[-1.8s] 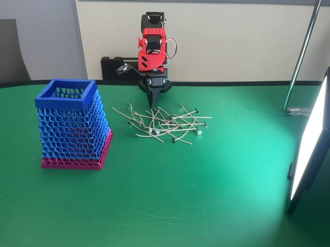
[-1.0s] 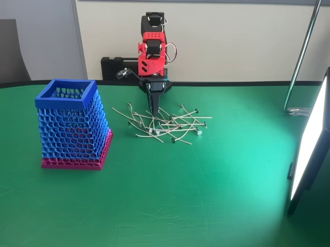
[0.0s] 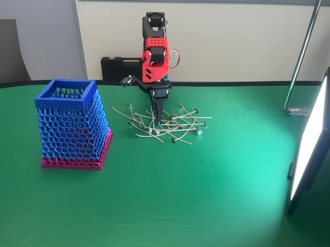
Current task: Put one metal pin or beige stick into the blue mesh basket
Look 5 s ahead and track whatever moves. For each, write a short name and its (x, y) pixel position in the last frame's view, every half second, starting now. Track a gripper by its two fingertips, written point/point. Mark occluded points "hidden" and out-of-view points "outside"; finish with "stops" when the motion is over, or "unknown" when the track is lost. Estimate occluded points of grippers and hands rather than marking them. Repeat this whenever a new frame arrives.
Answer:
beige wick with metal base: (176, 126) (176, 126) (176, 126) (175, 126) (175, 126) (173, 126) (173, 124) (169, 117) (158, 103) (145, 87) (132, 72)
beige wick with metal base: (185, 132) (185, 132) (185, 132) (185, 132) (185, 132) (184, 131) (181, 128) (177, 122) (158, 135) (152, 148) (158, 150)
gripper: (156, 118)/(158, 122) (156, 120)/(159, 124) (157, 120)/(159, 124) (157, 121)/(159, 123) (156, 121)/(156, 123) (155, 122)/(155, 122) (154, 119)/(154, 120) (150, 113)/(151, 113) (142, 99)/(142, 99) (131, 86)/(131, 86) (119, 74)/(119, 73)

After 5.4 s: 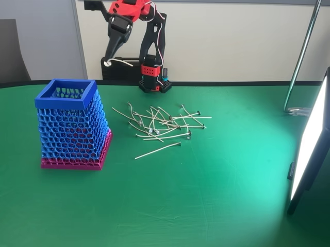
beige wick with metal base: (119, 62) (98, 59) (77, 55) (61, 52) (61, 53) (61, 76) hidden hidden hidden hidden hidden
gripper: (106, 64)/(106, 63) (86, 58)/(86, 57) (67, 57)/(66, 57) (47, 50)/(47, 50) (48, 54)/(48, 53) (51, 58)/(51, 51) (49, 57)/(47, 41) (68, 67)/(68, 66) (126, 80)/(126, 79) (148, 78)/(148, 77) (150, 100)/(151, 99)

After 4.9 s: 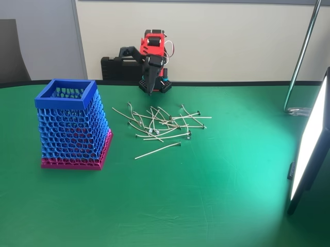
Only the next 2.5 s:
gripper: (150, 95)/(150, 95) (149, 105)/(149, 105) (147, 106)/(148, 106) (153, 108)/(154, 108) stops

